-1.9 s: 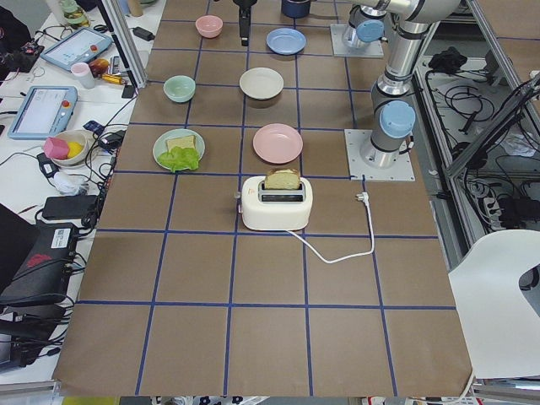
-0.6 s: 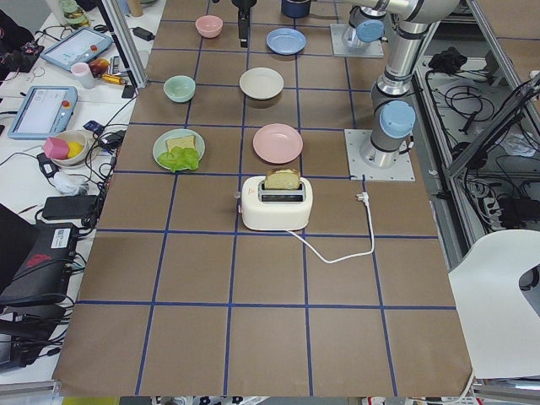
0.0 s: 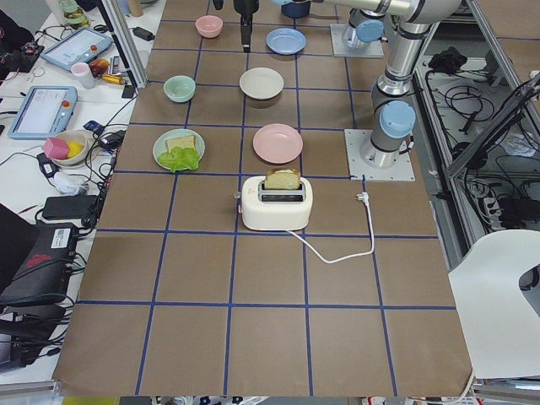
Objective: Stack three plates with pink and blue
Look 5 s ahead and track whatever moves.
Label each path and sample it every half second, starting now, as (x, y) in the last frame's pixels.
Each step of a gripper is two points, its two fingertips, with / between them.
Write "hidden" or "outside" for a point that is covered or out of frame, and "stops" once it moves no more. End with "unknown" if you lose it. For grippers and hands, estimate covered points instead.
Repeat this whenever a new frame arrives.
robot's left gripper: (247, 54)/(249, 37) (251, 82)/(252, 65) (268, 109)/(268, 95) (280, 121)/(280, 110) (286, 124)/(286, 116) (287, 126)/(288, 118) (286, 127)/(287, 120) (284, 129)/(285, 121) (284, 129)/(285, 123) (282, 128)/(282, 127) (280, 128)/(281, 127)
robot's right gripper: outside outside outside outside (279, 7)/outside (285, 19)/(286, 10) (284, 28)/(284, 20) (287, 32)/(288, 25) (289, 33)/(289, 30) (287, 30)/(287, 29) (284, 22)/(283, 22)

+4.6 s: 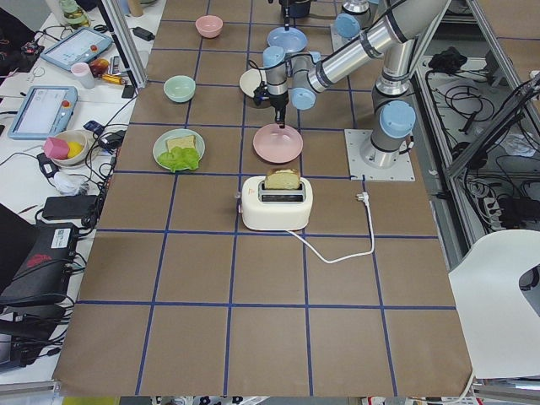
pink plate: (278, 143) (270, 135) (263, 127) (260, 108) (259, 90) (259, 78) (261, 76) (262, 78) stops
blue plate: (287, 40) (282, 30) (276, 20) stops
robot's left gripper: (282, 128)/(282, 127) (280, 127)/(280, 127) (272, 114)/(272, 113) (266, 94)/(267, 94) (264, 76)/(265, 76) (264, 66)/(265, 65) stops
robot's right gripper: (287, 29)/(287, 29) (283, 21)/(283, 20) (276, 9)/(276, 8) stops

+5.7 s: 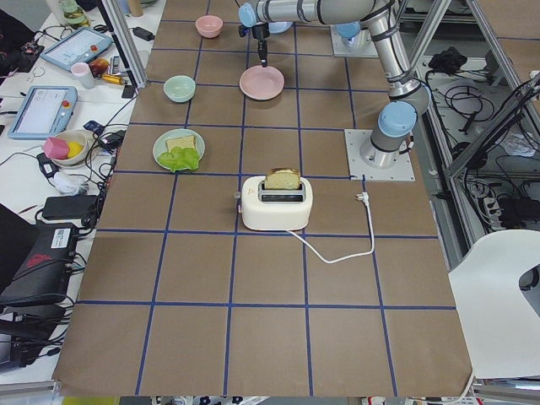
blue plate: (273, 19) (273, 19) (269, 24) (266, 29) (260, 39) (257, 51) (257, 67) (259, 73) (261, 79) stops
robot's left gripper: (265, 68)/(265, 66) (263, 64)/(265, 58) (256, 52)/(258, 45) (245, 44)/(248, 36) (239, 47)/(246, 36) (242, 54)/(250, 40) (246, 50)/(253, 35) (248, 52)/(254, 36) stops
robot's right gripper: (274, 6)/(274, 6) (273, 5)/(273, 5) (270, 6)/(270, 6) (268, 16)/(268, 16) (263, 28)/(263, 27) (261, 47)/(261, 46) (263, 54)/(264, 54) (267, 60)/(267, 59) (259, 57)/(262, 50) (248, 27)/(250, 16) outside

